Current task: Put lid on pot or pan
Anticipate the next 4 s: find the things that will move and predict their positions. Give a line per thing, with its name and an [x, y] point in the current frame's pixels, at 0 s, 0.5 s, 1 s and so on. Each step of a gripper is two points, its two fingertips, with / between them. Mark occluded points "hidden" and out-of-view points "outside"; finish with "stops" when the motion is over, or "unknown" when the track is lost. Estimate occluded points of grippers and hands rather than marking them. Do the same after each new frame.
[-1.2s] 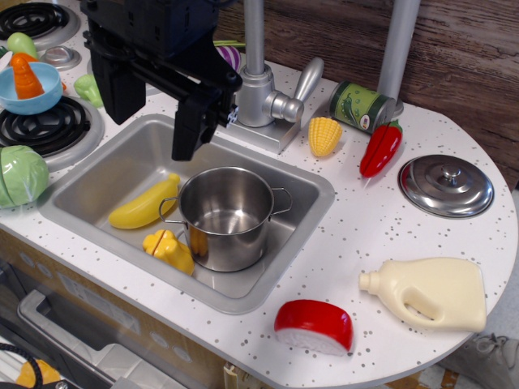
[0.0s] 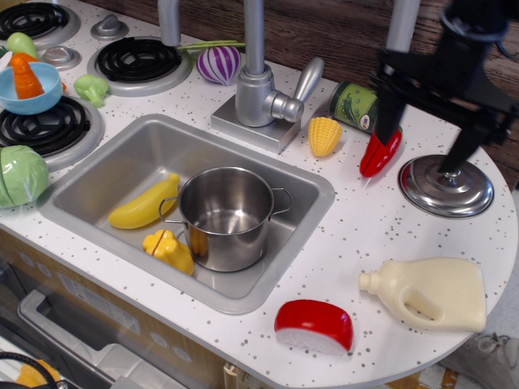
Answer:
round steel lid: [446, 186] [446, 186] [446, 186] [446, 186] [448, 186] [440, 188] [390, 170] [298, 157] [238, 173]
black robot gripper: [384, 143]/[445, 172] [400, 155]/[457, 180] [416, 167]/[468, 188] [420, 172]/[471, 192] [431, 173]/[467, 188] [429, 176]/[455, 186] [382, 157]/[403, 165] [289, 144]/[309, 152] [229, 162]/[248, 169]

